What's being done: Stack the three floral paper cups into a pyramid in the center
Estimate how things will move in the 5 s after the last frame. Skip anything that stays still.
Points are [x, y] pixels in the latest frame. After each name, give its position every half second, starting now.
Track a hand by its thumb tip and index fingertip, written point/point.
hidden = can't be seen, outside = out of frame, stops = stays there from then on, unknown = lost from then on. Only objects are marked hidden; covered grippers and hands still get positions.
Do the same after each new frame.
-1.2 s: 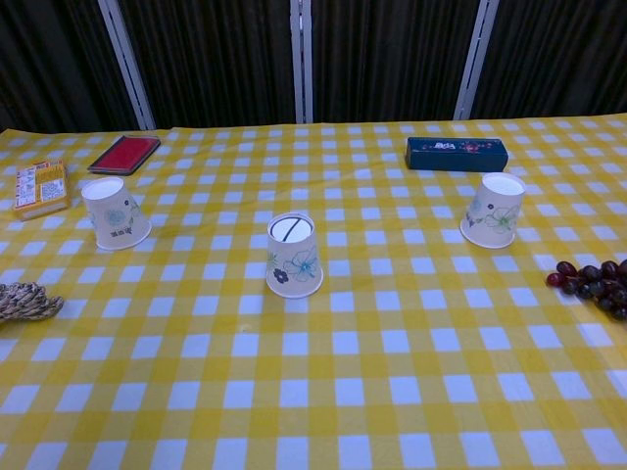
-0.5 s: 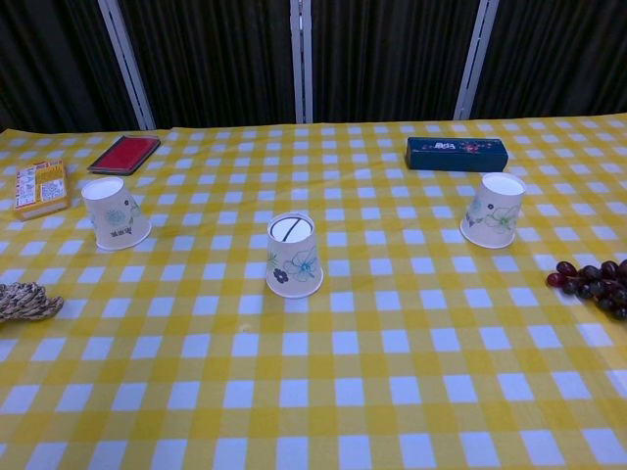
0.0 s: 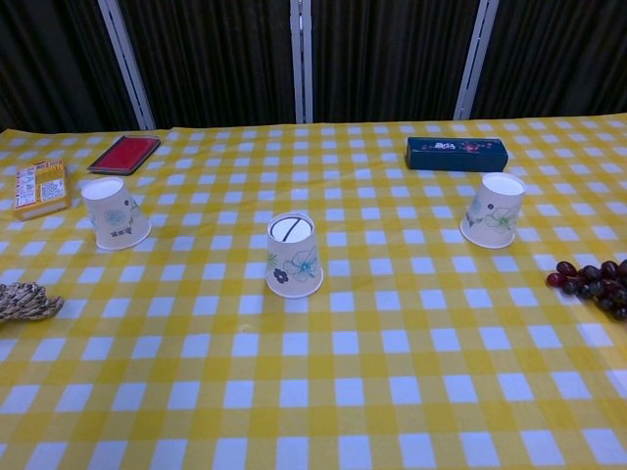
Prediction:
paper cup with blue flower and printed text: [116, 213] [116, 213] [116, 213] [117, 214] [136, 205] [196, 216] [242, 242] [265, 265] stops
floral paper cup with black line on its base: [294, 256] [294, 256] [294, 256] [294, 256] [294, 256] [294, 256] [307, 259] [329, 265] stops
left robot hand: outside outside [67, 190]/[95, 155] [88, 204]/[114, 173] [114, 198]/[139, 169] [173, 209]/[200, 178] [220, 235]/[249, 203] [243, 258]/[274, 225] [171, 223]/[215, 133] [37, 175]/[63, 64] outside

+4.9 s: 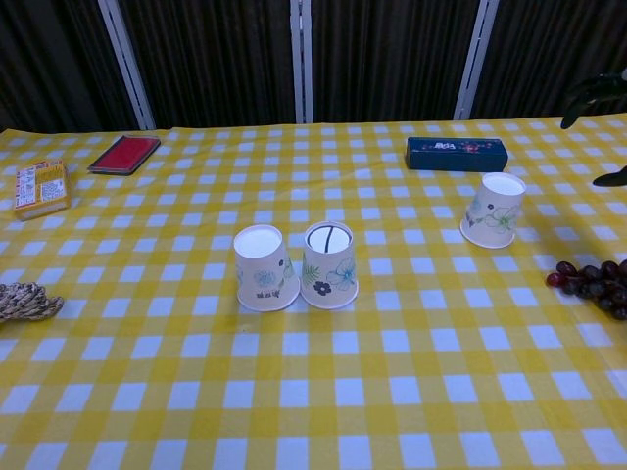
paper cup with green flower: [494, 211] [494, 211] [492, 210] [482, 203] [416, 176] [331, 167] [308, 191] [303, 201] [296, 215] [283, 214] [283, 214]
right robot hand: [594, 182]/[563, 127] [550, 199]/[524, 153] [516, 200]/[495, 167] [498, 191]/[480, 163] [438, 165]/[411, 129] [352, 156]/[325, 114] [327, 181]/[301, 139] [320, 191]/[294, 149] [313, 204]/[287, 158] [367, 185]/[333, 117] [523, 146]/[491, 55]

